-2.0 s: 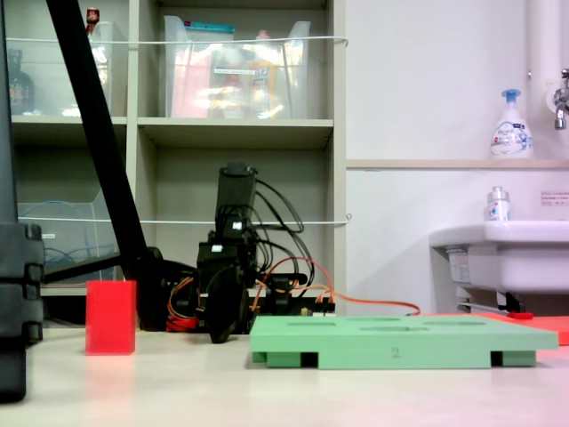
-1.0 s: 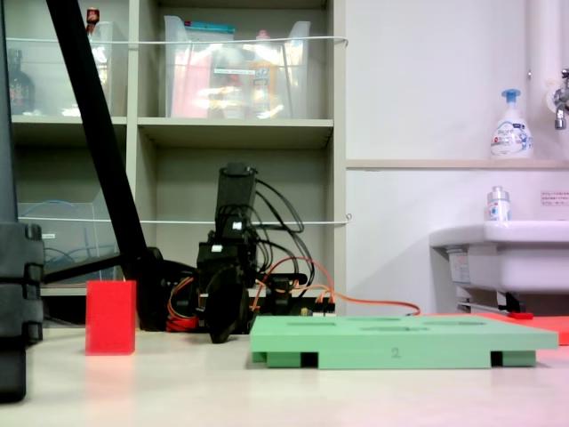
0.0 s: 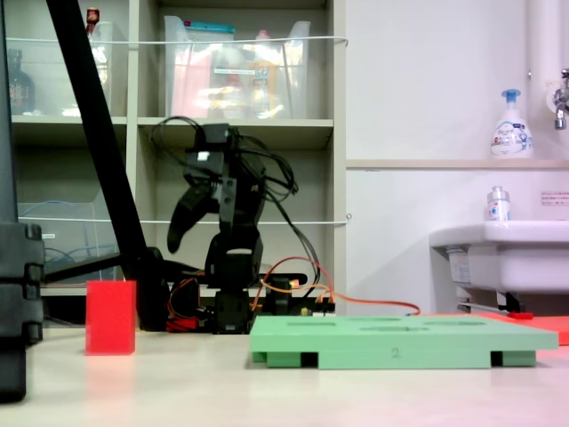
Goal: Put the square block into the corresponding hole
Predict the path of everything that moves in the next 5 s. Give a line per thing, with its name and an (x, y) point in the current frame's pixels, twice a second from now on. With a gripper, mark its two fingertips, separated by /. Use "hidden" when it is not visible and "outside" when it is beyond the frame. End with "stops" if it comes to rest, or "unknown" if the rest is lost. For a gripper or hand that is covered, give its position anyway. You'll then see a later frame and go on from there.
red square block: (110, 318) (110, 318) (110, 318) (110, 318) (114, 317) (121, 315) (155, 298) (232, 259) (294, 231) (295, 253) (297, 269)
black robot gripper: (172, 253)/(224, 248) (100, 210)/(182, 252) (66, 247)/(162, 300) (47, 276)/(159, 321) (62, 300)/(156, 327) (90, 318)/(153, 324) (126, 300)/(185, 302) (204, 260)/(261, 262) (266, 233)/(321, 234) (268, 253)/(322, 255) (269, 269)/(324, 271)

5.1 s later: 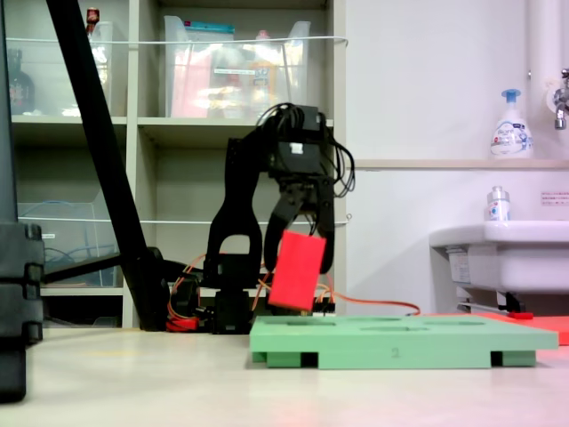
red square block: (297, 270) (299, 281) (300, 282) (309, 288) (316, 302) (316, 312) (315, 315) stops
black robot gripper: (269, 270)/(325, 273) (271, 281)/(326, 283) (272, 282)/(327, 284) (281, 288)/(337, 289) (289, 303)/(344, 303) (265, 257)/(325, 268) (223, 167)/(291, 197) (189, 145)/(250, 189) (175, 219)/(208, 266) (194, 270)/(215, 298) (213, 321)/(222, 329)

